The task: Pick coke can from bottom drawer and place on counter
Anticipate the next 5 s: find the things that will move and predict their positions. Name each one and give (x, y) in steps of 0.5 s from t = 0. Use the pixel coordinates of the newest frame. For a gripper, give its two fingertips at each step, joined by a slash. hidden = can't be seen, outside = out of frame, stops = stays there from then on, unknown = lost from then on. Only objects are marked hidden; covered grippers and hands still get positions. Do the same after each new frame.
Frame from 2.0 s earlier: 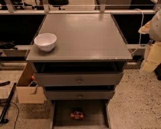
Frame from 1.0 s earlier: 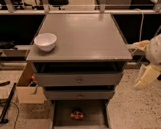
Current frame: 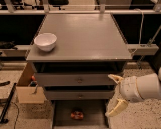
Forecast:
robot gripper: (108, 76)/(106, 115) (103, 80)/(99, 115) (99, 89)/(95, 120) (101, 96)/(97, 125) (100, 98)/(97, 126) (97, 99)/(94, 126) (92, 101)/(89, 126) (91, 103)/(89, 127) (91, 105)/(89, 127) (89, 106)/(87, 128) (87, 107)/(86, 128)

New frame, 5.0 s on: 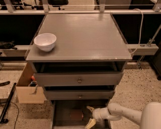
red coke can: (77, 115) (76, 117) (74, 118) (74, 118) (75, 118) (75, 117) stops
robot gripper: (87, 107)/(86, 128) (82, 108)/(81, 128) (78, 110)/(77, 128) (79, 109)/(78, 127) (79, 109)/(78, 127) (79, 110)/(78, 128) (79, 110)/(78, 128) (76, 108)/(75, 126) (74, 108)/(74, 126) (76, 108)/(75, 126) (78, 108)/(77, 125)

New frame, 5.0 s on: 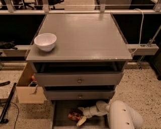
red coke can: (75, 116) (75, 116) (75, 117) (75, 117) (75, 117) (76, 117) (79, 117) (83, 115) (87, 110) (92, 106) (93, 106)
robot gripper: (78, 108)/(77, 125) (77, 109)/(76, 125) (76, 111)/(76, 122) (75, 113)/(75, 120) (76, 113)/(76, 120) (77, 112)/(77, 120) (80, 112)/(80, 120) (83, 110)/(84, 118) (88, 105)/(88, 114) (93, 101)/(93, 110) (93, 102)/(93, 110)

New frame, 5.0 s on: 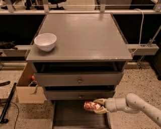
red coke can: (93, 106) (98, 108) (106, 111) (106, 108) (106, 97) (108, 72) (111, 62) (110, 60) (109, 51) (107, 46) (103, 47)
robot gripper: (93, 102)/(93, 110) (99, 102)/(99, 113) (108, 106)/(107, 118) (109, 103)/(107, 115) (111, 92)/(107, 105) (112, 68)/(108, 79) (113, 58)/(111, 68) (113, 56)/(110, 66) (112, 46)/(110, 58) (110, 40)/(108, 53) (105, 42)/(103, 54)

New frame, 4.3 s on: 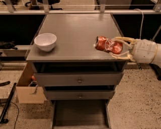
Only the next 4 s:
red coke can: (108, 45) (104, 47) (100, 48) (98, 48) (99, 47) (98, 45) (98, 44) (98, 45) (102, 44)
robot gripper: (111, 40)/(109, 53) (107, 41)/(105, 53) (102, 43)/(100, 54) (99, 44)/(98, 54) (101, 43)/(99, 53) (100, 39)/(98, 50) (99, 38)/(98, 49) (100, 37)/(97, 50) (107, 27)/(100, 62)

